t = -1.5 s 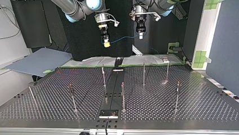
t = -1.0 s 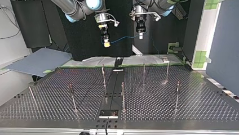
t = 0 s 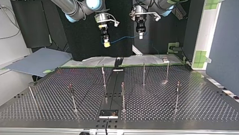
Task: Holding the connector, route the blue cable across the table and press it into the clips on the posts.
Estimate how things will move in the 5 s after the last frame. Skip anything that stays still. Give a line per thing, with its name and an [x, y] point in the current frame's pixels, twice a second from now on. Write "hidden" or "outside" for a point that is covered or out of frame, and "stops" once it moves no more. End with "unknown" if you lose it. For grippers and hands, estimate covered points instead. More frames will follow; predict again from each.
blue cable with connector: [134, 37] [134, 37] [134, 37] [135, 37] [135, 36] [136, 35] [136, 36] [137, 40] [139, 45] [142, 47] [146, 49]
robot's left gripper: [141, 38] [141, 38] [141, 38] [141, 39] [141, 39] [143, 37] [143, 36] [143, 42] [153, 46] [161, 52] [165, 54]
robot's right gripper: [108, 45] [108, 45] [108, 45] [108, 44] [111, 39] [111, 38] [111, 38] [110, 45] [114, 55] [118, 59] [122, 59]

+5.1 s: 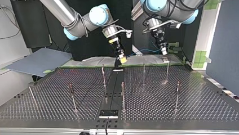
blue cable with connector: [146, 50] [151, 55] [157, 61] [161, 66] [164, 72] [166, 76] [168, 81] [169, 85] stops
robot's left gripper: [165, 54] [173, 60] [180, 65] [188, 74] [187, 83] [192, 86] [194, 90] [192, 95] [195, 95] [195, 90] [190, 81]
robot's right gripper: [124, 59] [129, 64] [132, 70] [138, 74] [141, 78] [143, 82] [145, 90] [143, 100] [145, 97] [144, 94] [141, 91]

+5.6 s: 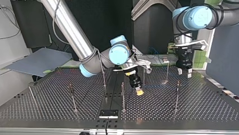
blue cable with connector: [169, 85] [169, 85] [168, 85] [167, 86] [167, 86] [166, 87] [166, 87] [166, 88] [166, 87] [165, 84] [163, 78]
robot's left gripper: [186, 75] [179, 74] [176, 78] [169, 82] [168, 89] [167, 92] [168, 94] [169, 94] [168, 91] [168, 90] [164, 82]
robot's right gripper: [140, 90] [140, 90] [139, 90] [136, 91] [134, 92] [133, 92] [133, 92] [133, 92] [132, 90] [132, 90] [131, 85]

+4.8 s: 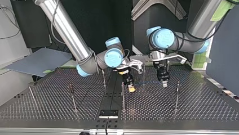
blue cable with connector: [164, 82] [161, 73] [160, 65] [158, 63] [157, 63] [157, 65] [157, 68] stops
robot's left gripper: [165, 86] [162, 76] [160, 67] [157, 65] [155, 64] [153, 66] [153, 70] [156, 77] [158, 76] [157, 73] [155, 69]
robot's right gripper: [132, 87] [131, 82] [131, 74] [129, 67] [128, 64] [127, 66] [126, 68] [123, 70] [120, 72] stops

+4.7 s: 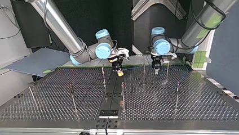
robot's left gripper: [156, 72] [154, 67] [149, 64] [144, 62] [137, 62] [135, 66] [134, 72] [133, 72] [133, 72] [135, 72] [136, 71]

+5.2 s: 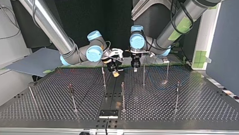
blue cable with connector: [156, 67] [155, 67] [155, 67] [155, 69] [152, 71] [148, 77] [147, 80] [145, 84] [144, 89] [143, 91] [141, 91]
robot's left gripper: [136, 71] [136, 71] [136, 72] [136, 75] [137, 79] [140, 84] [136, 87] [137, 95] [138, 99] [141, 103] [140, 102]
robot's right gripper: [116, 72] [115, 73] [115, 73] [113, 78] [111, 83] [106, 86] [105, 86] [104, 86] [98, 89] [94, 94] [90, 96]

